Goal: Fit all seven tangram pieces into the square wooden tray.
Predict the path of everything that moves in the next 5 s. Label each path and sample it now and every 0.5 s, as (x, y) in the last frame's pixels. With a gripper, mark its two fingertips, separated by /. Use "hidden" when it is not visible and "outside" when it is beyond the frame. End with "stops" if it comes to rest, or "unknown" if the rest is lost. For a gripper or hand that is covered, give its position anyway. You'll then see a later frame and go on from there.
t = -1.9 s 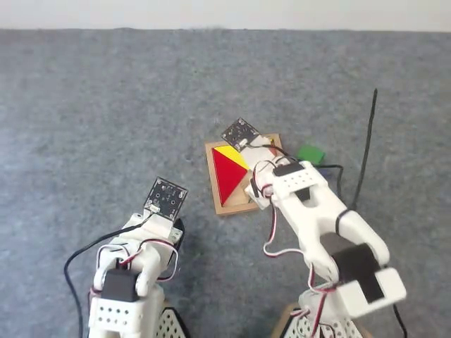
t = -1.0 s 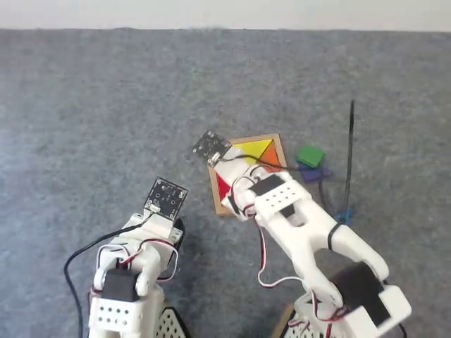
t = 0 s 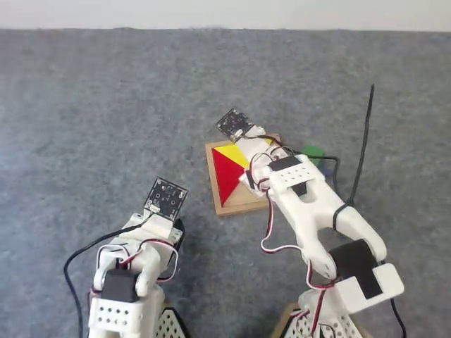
green square piece: (311, 156) (311, 156) hidden hidden hidden hidden hidden hidden (308, 160) (276, 159) hidden
right gripper: (253, 182)/(264, 173) (254, 178)/(265, 169) (268, 175)/(282, 166) (286, 173)/(303, 164) (297, 163)/(318, 151) (302, 157)/(324, 143) (305, 157)/(328, 142) (307, 161)/(330, 146) (297, 163)/(316, 151) (266, 163)/(285, 151) (258, 172)/(276, 160)

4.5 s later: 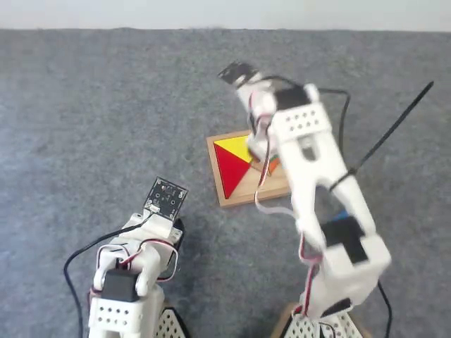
green square piece: (276, 159) hidden hidden hidden (258, 180) stops
right gripper: (266, 163)/(285, 151) (258, 172)/(276, 160) (250, 182)/(268, 169) (247, 185)/(265, 170) (248, 186)/(266, 171) (241, 177)/(260, 163) (242, 179)/(261, 164) (275, 186)/(295, 176) (308, 192)/(329, 188) (334, 199)/(356, 198) (332, 204)/(355, 205)

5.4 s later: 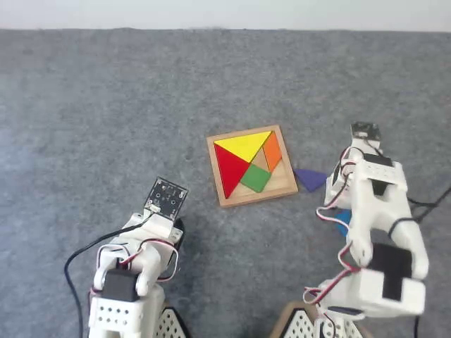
small blue triangle: (344, 220) (342, 222) (339, 222) (336, 221) (328, 213) (320, 204) stops
right gripper: (330, 208)/(354, 211) (326, 214)/(350, 217) (322, 216)/(346, 220) (321, 217)/(341, 221) (299, 210)/(316, 213) (275, 203)/(289, 204) (318, 206)/(331, 198) (327, 211)/(332, 194) (323, 215)/(323, 196) (327, 218)/(324, 198) (329, 220)/(326, 199)

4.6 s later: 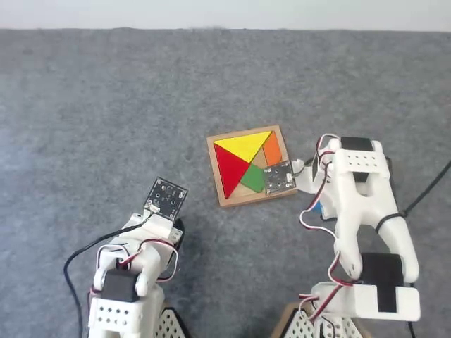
right gripper: (328, 218)/(325, 198) (329, 220)/(326, 199) (329, 220)/(327, 200) (330, 220)/(328, 203) (319, 217)/(319, 202) (318, 218)/(320, 202) (325, 220)/(329, 203) (324, 218)/(328, 202) stops

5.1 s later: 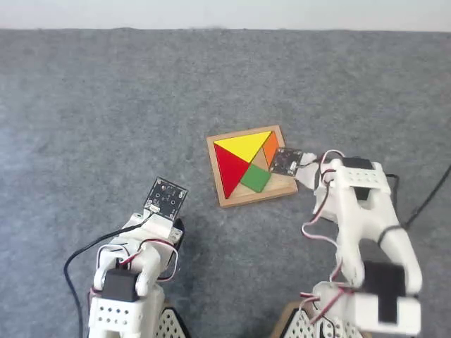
small blue triangle: hidden hidden hidden hidden hidden (348, 215) (343, 200) (344, 201) (345, 203) stops
right gripper: (321, 216)/(326, 201) (321, 225)/(331, 212) (321, 226)/(337, 223) (320, 223)/(337, 228) (322, 221)/(339, 230) (333, 213)/(350, 223) (333, 194)/(353, 197) (333, 199)/(354, 198) (334, 204)/(354, 198) (335, 204)/(354, 196) (336, 205)/(353, 195)

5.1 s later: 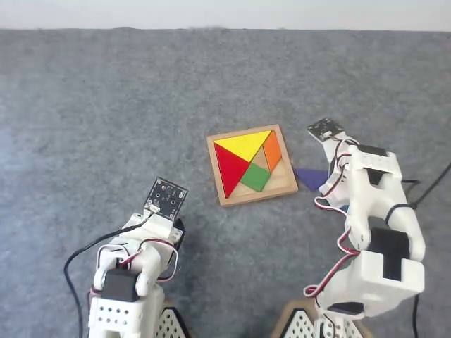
small blue triangle: (347, 204) (344, 205) (341, 210) (340, 213) (340, 213) (335, 214) hidden (236, 183) hidden (240, 190) (240, 190)
right gripper: (336, 205)/(353, 194) (333, 206)/(349, 195) (330, 211)/(346, 201) (330, 214)/(346, 207) (332, 213)/(347, 208) (321, 212)/(334, 207) (273, 199)/(278, 187) (245, 191)/(246, 177) (239, 193)/(239, 178) (239, 189)/(240, 173) (249, 177)/(259, 164)

